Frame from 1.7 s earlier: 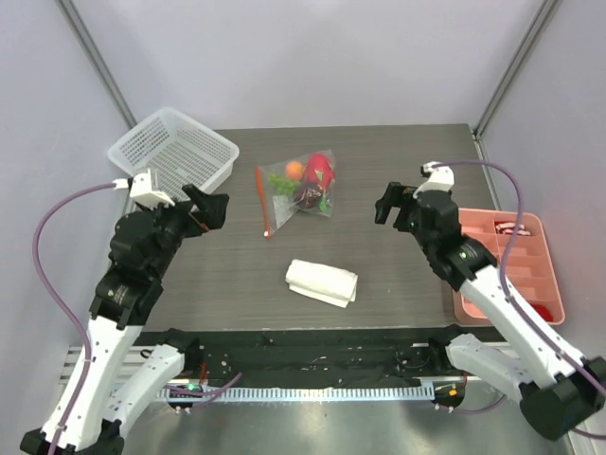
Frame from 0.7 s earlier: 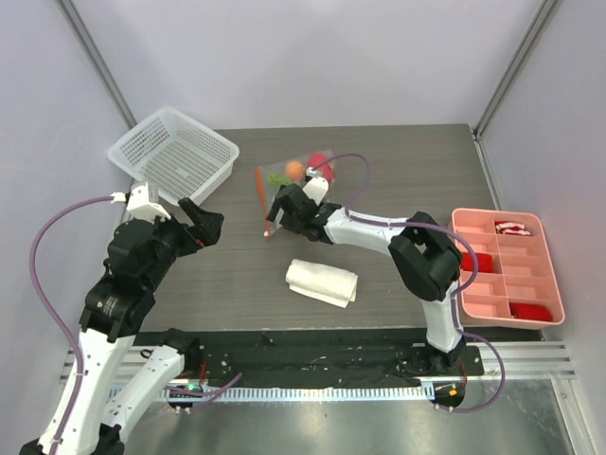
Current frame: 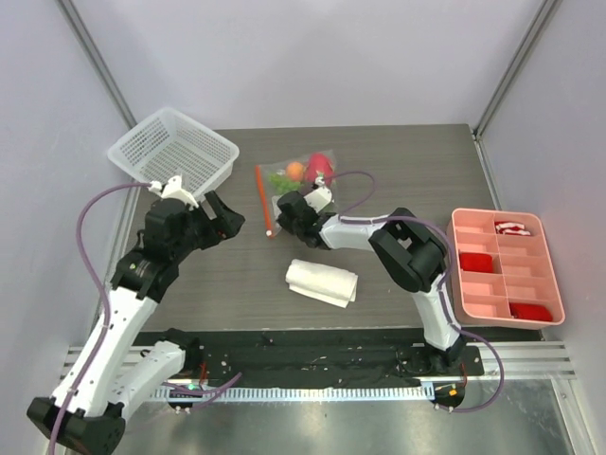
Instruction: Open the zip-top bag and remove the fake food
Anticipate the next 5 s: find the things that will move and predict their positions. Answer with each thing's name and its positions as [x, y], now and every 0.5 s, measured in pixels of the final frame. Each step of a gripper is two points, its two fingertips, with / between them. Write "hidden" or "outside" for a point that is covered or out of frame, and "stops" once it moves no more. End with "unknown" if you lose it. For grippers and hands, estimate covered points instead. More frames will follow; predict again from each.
green grapes: [283, 183] [287, 183] [291, 182] [293, 183] [293, 185] [293, 188] [292, 192] [291, 188] [294, 185] [294, 187] [294, 190]
robot's left gripper: [218, 227]/[242, 217] [268, 230]/[281, 218] [287, 217]/[291, 210] [284, 224]/[289, 215] [290, 215]/[290, 211] [290, 212]/[290, 212] [272, 224]/[280, 213] [280, 226]/[284, 214] [283, 207]/[283, 207] [282, 198]/[282, 198] [283, 208]/[283, 208]
robot's right gripper: [284, 215]/[284, 215] [300, 200]/[300, 200] [293, 199]/[294, 200] [293, 199]/[293, 199] [295, 203]/[295, 204] [294, 205]/[302, 217] [297, 209]/[299, 212] [296, 206]/[296, 206] [296, 209]/[296, 210] [292, 218]/[303, 235] [289, 210]/[295, 227]

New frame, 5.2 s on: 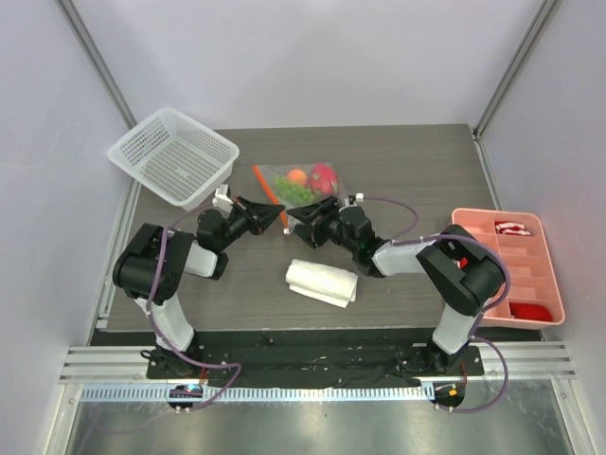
clear zip-top bag with orange zipper: [301, 193] [302, 195] [303, 195] [304, 195] [305, 195] [305, 195] [307, 196] [308, 196] [306, 198] [304, 204] [302, 206]
green grapes: [294, 191] [294, 195] [294, 197] [294, 197] [294, 199] [294, 199] [295, 199] [295, 199] [295, 200] [291, 207] [289, 209]
orange peach: [296, 178] [296, 180] [296, 181] [295, 183] [295, 185] [295, 185] [295, 186] [295, 186] [294, 188] [288, 196] [286, 199]
pink dragon fruit: [323, 179] [323, 181] [323, 181] [322, 181] [322, 181] [322, 181] [321, 181] [320, 182] [319, 183] [313, 190] [310, 193]
robot's left gripper: [283, 206]/[283, 206] [284, 209]/[284, 209] [273, 219]/[279, 211] [289, 243]/[297, 239] [292, 232]/[299, 230] [297, 232]/[298, 232] [302, 227]/[303, 226] [301, 222]/[301, 222] [295, 222]/[295, 222] [267, 214]/[267, 214] [241, 204]/[241, 204]
robot's right gripper: [290, 210]/[294, 226] [290, 220]/[291, 226] [295, 217]/[295, 217] [298, 215]/[298, 215] [299, 219]/[299, 219] [299, 219]/[299, 219] [301, 220]/[306, 233] [305, 220]/[305, 223] [306, 222]/[306, 222] [315, 225]/[315, 226] [320, 225]/[320, 225]

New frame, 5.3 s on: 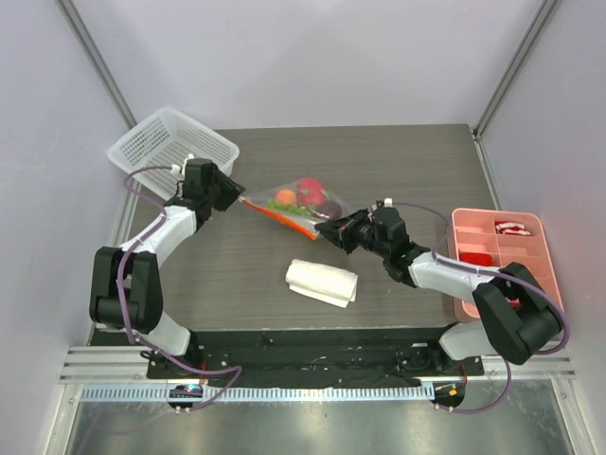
clear zip-top bag with orange zipper: [300, 206] [302, 205] [304, 205] [305, 205] [306, 205] [303, 208] [310, 213] [307, 210] [305, 209] stops
pink dragon fruit: [311, 192] [308, 191] [307, 191] [307, 191] [309, 191] [316, 193] [317, 204] hidden hidden hidden hidden
dark purple fruit: [329, 209] [329, 206] [329, 204] [329, 204] [329, 205] hidden [333, 221] [328, 220] [324, 219] [321, 220] [319, 221]
robot's left gripper: [236, 196]/[242, 189] [246, 225]/[258, 213] [266, 221]/[272, 211] [269, 217]/[272, 204] [274, 210]/[274, 210] [290, 184]/[290, 184] [299, 188]/[299, 188] [300, 187]/[300, 186] [265, 186]/[272, 179] [270, 207]/[278, 198] [270, 201]/[280, 189]
robot's right gripper: [318, 226]/[318, 226] [315, 218]/[315, 218] [315, 218]/[315, 218] [315, 218]/[315, 218] [315, 219]/[315, 219] [308, 229]/[334, 237] [293, 205]/[321, 194] [297, 203]/[311, 195] [296, 187]/[296, 186] stops

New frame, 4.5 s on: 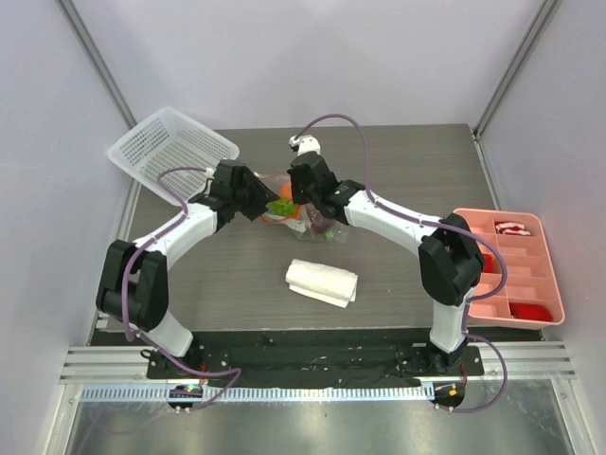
green grapes: [281, 206] [280, 205] [279, 203] [246, 180] [203, 154] [191, 161] [183, 173] stops
orange peach: [288, 191] [288, 191] [288, 192] [290, 199] [291, 208] [294, 206] [294, 206] [294, 206] [297, 208] [296, 210] [295, 213]
robot's left gripper: [268, 207]/[278, 197] [269, 204]/[279, 192] [273, 196]/[273, 196] [270, 174]/[270, 174] [193, 138]/[193, 138] [187, 153]/[187, 152] [179, 163]/[194, 142] [267, 188]/[274, 183] [291, 189]/[295, 186] [292, 197]/[305, 190] [280, 217]/[300, 215]

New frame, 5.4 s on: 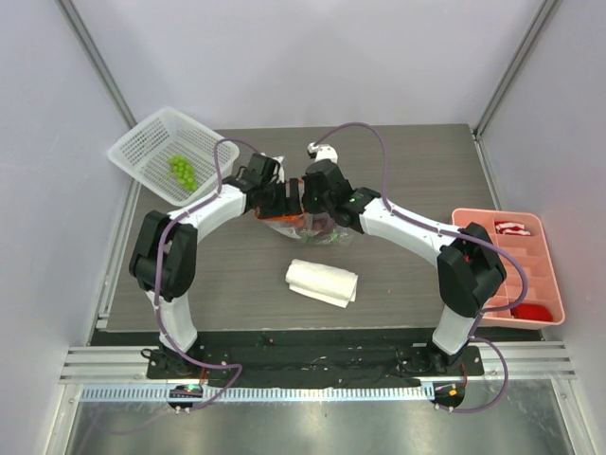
orange peach: [294, 214] [292, 214] [288, 213] [252, 182] [197, 154] [205, 170] [204, 174] hidden [204, 174] stops
robot's left gripper: [281, 218]/[302, 216] [283, 223]/[304, 221] [285, 221]/[294, 220] [254, 187]/[267, 182] [193, 157]/[204, 147] [199, 176]/[215, 162] [205, 172]/[220, 158] [285, 184]/[290, 181] [299, 209]/[306, 205] [306, 226]/[319, 218] [297, 222]/[312, 212]
robot's right gripper: [306, 199]/[307, 199] [306, 199]/[306, 199] [307, 199]/[307, 199] [311, 197]/[312, 197] [307, 192]/[308, 192] [305, 190]/[306, 190] [304, 191]/[305, 191] [302, 186]/[303, 186] [299, 181]/[299, 181] [305, 188]/[305, 188] [292, 180]/[292, 180]

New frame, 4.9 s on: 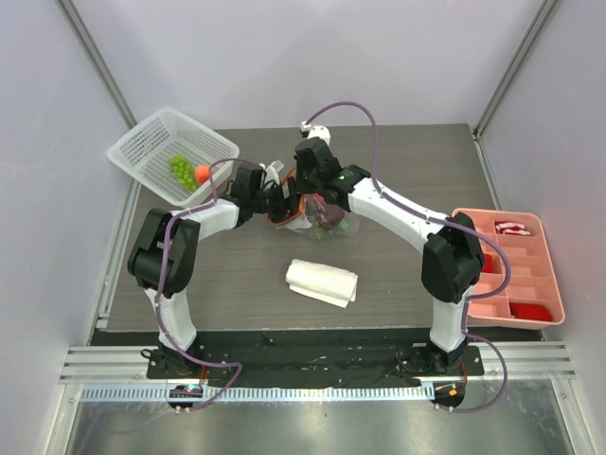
clear zip-top bag with orange zipper: [314, 207] [314, 209] [314, 212] [294, 206] [273, 206] [319, 183] [321, 208] [315, 207] [303, 201] [303, 199] [308, 199]
pink dragon fruit: [324, 198] hidden hidden hidden [264, 204] [315, 186] [341, 209] [333, 205] [315, 197] [316, 197] [321, 199]
dark purple fruit: [329, 215] [331, 218] [335, 220] [309, 221] [283, 227] [342, 198] [321, 226] [315, 226] [304, 223] [315, 219] [327, 217]
robot's left gripper: [302, 222]/[317, 214] [297, 221]/[310, 210] [319, 228]/[328, 220] [285, 208]/[304, 202] [230, 196]/[252, 187] [262, 193]/[277, 185] [259, 194]/[274, 186] [269, 208]/[282, 201] [265, 228]/[267, 226] [304, 230]/[306, 229] [286, 225]/[294, 221]
robot's right gripper: [298, 182]/[298, 182] [291, 184]/[292, 184] [311, 194]/[312, 194] [297, 181]/[298, 181] [274, 176]/[274, 176] [329, 147]/[330, 147] [301, 193]/[302, 193] [297, 187]/[298, 187] [283, 172]/[284, 172] [287, 184]/[287, 184] [298, 188]/[299, 188]

